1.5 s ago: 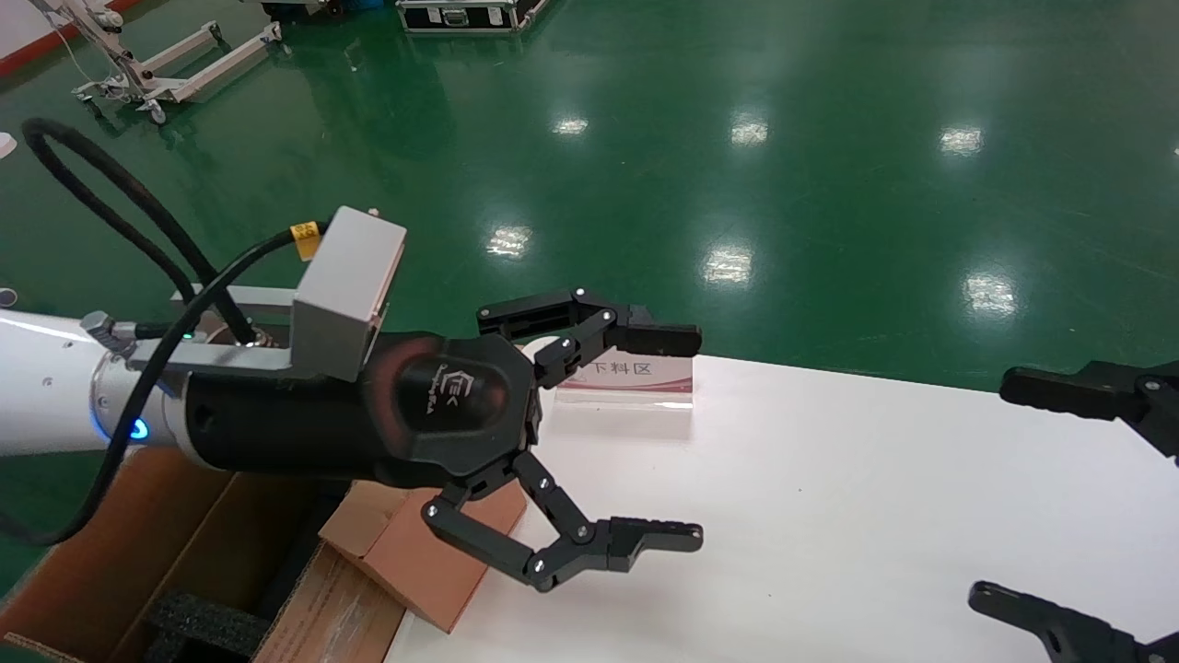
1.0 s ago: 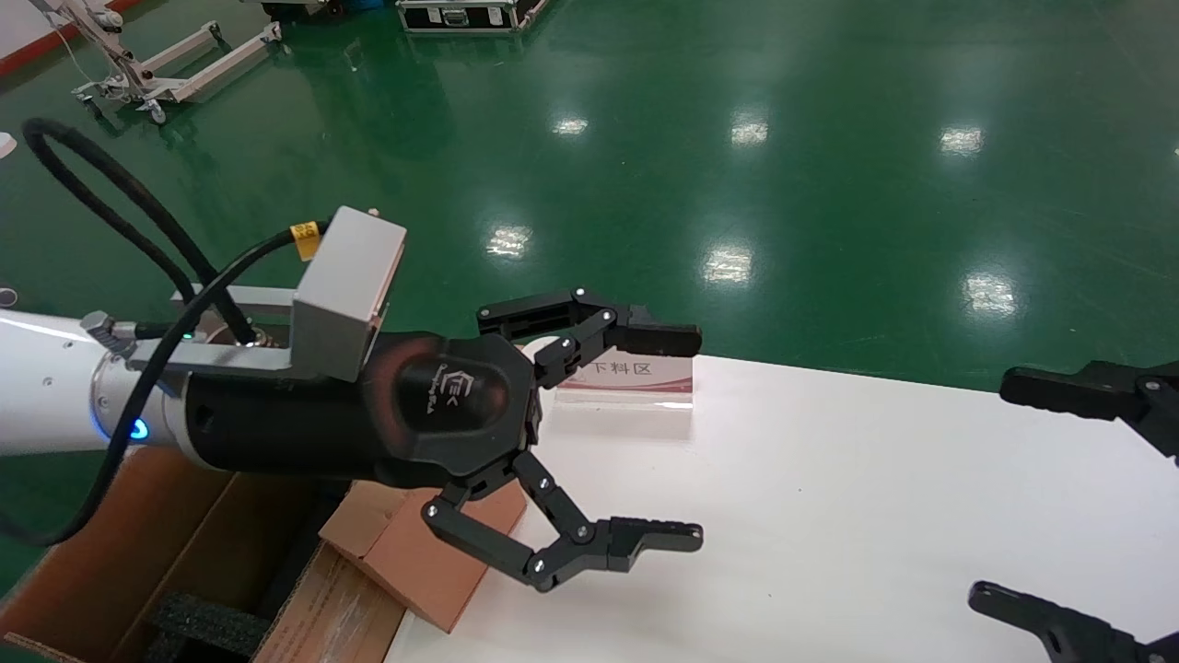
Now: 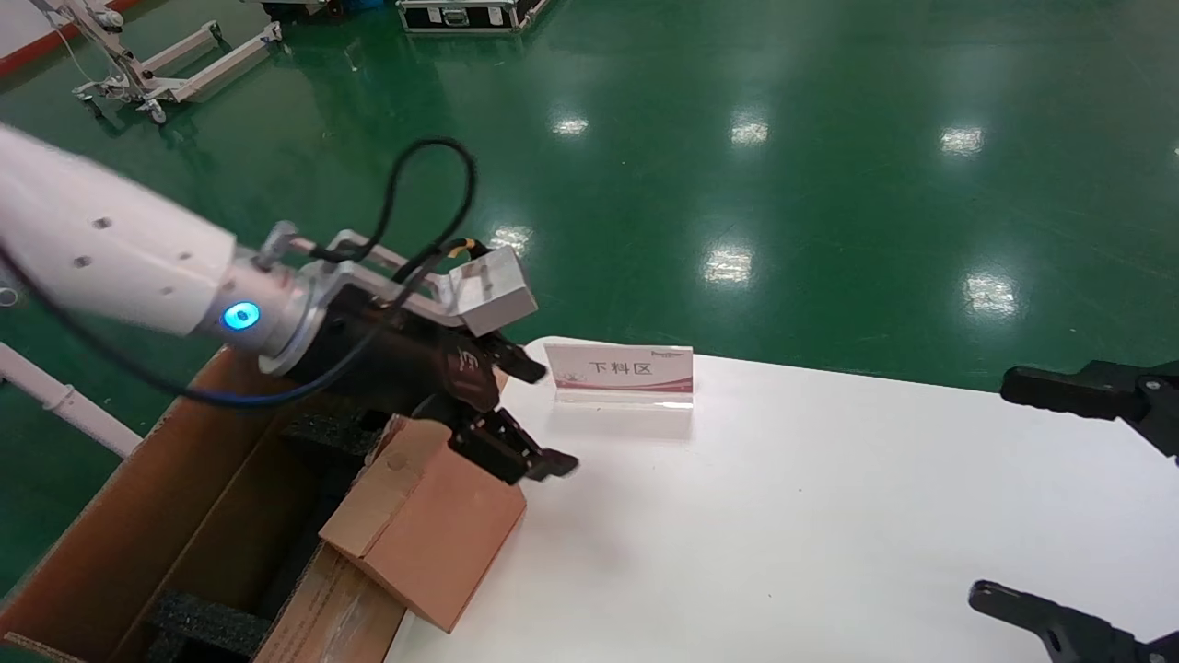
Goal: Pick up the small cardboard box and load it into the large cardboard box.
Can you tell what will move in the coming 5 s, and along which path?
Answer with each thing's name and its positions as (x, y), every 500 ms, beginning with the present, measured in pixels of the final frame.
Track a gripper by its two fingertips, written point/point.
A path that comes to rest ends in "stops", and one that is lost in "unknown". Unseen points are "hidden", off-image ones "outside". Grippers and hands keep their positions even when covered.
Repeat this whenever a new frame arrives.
small cardboard box: (426, 508) (426, 508) (426, 508) (426, 508) (426, 508) (426, 508) (426, 508) (429, 503) (448, 477) (376, 385) (244, 251)
robot's left gripper: (583, 479)/(569, 399) (519, 441)/(497, 372) (481, 453)/(452, 387) (457, 480)/(425, 417) (446, 505)/(413, 443) (434, 516)/(401, 454) (435, 515)/(403, 455) (435, 510)/(410, 463) (441, 483)/(428, 461) (448, 263)/(436, 250) (265, 117)/(249, 101)
robot's right gripper: (983, 604)/(1004, 382) (983, 604)/(1004, 382) (983, 604)/(1004, 382) (983, 604)/(1004, 382) (983, 604)/(1004, 382) (983, 604)/(1004, 381) (981, 600)/(1002, 383) (963, 570)/(982, 398) (944, 518)/(956, 429) (941, 481)/(944, 459) (941, 476)/(943, 465)

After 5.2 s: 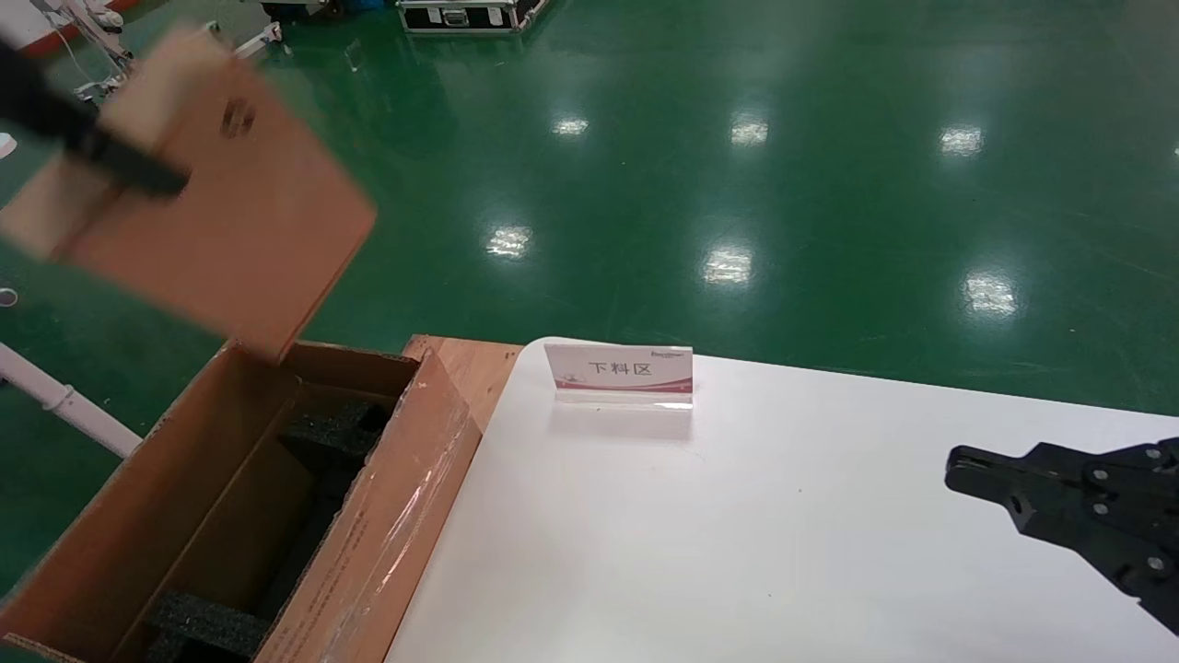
small cardboard box: (192, 197) (167, 303) (142, 409) (137, 460) (145, 474) (153, 489) stops
large open cardboard box: (249, 523) (249, 523) (249, 523) (249, 523) (249, 523) (249, 523) (246, 524) (243, 524) (240, 525) (232, 521) (224, 517)
robot's left gripper: (205, 195)/(189, 181) (121, 364)/(104, 353) (129, 419)/(113, 410) (148, 449)/(133, 442) (162, 471)/(148, 464) (155, 471)/(141, 464) (150, 462)/(140, 456) (147, 463)/(138, 457) (152, 463)/(144, 457) (156, 472)/(148, 467) (160, 450)/(152, 445)
robot's right gripper: (941, 476)/(943, 465) (941, 476)/(943, 465) (941, 481)/(944, 460) (945, 519)/(956, 429) (964, 573)/(983, 396) (982, 601)/(1002, 383) stops

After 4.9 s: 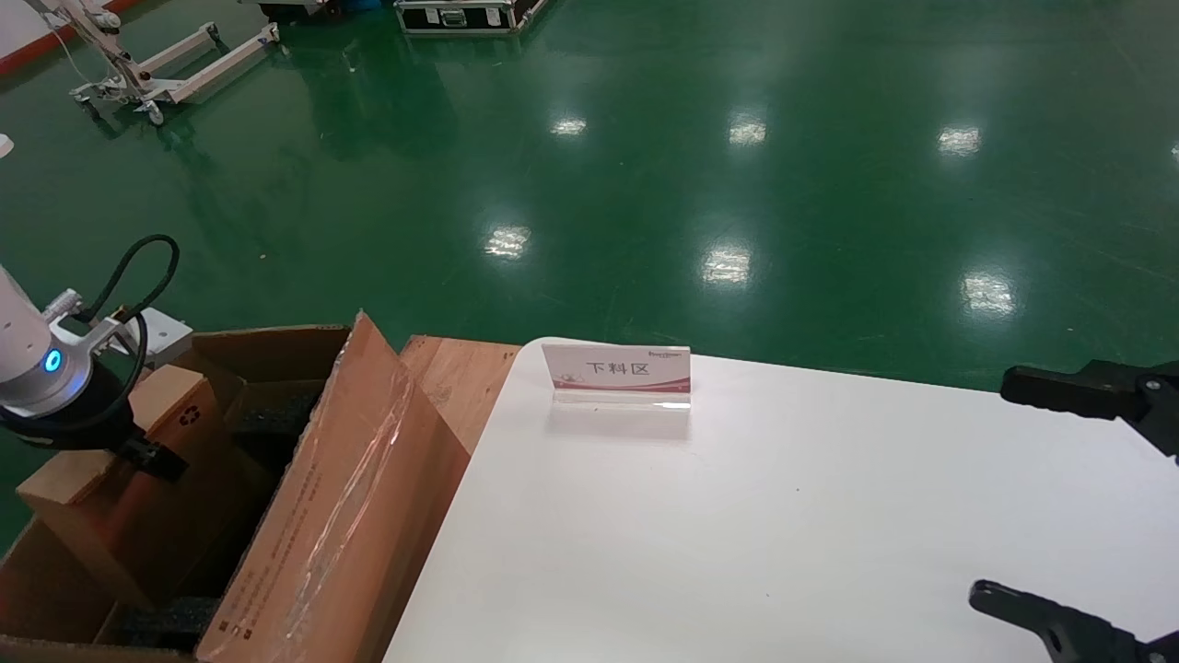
small cardboard box: (145, 488) (149, 473) (152, 459) (156, 457) (161, 465) (203, 497) (253, 536) (267, 538) stops
robot's left gripper: (159, 458)/(151, 453) (161, 420)/(153, 415) (164, 416)/(156, 411) (160, 427)/(152, 423) (162, 430)/(147, 421) (172, 433)/(136, 412) (235, 372)/(183, 332) (334, 252)/(279, 199) (421, 264)/(375, 209) (541, 361)/(510, 299) (647, 452)/(628, 369)

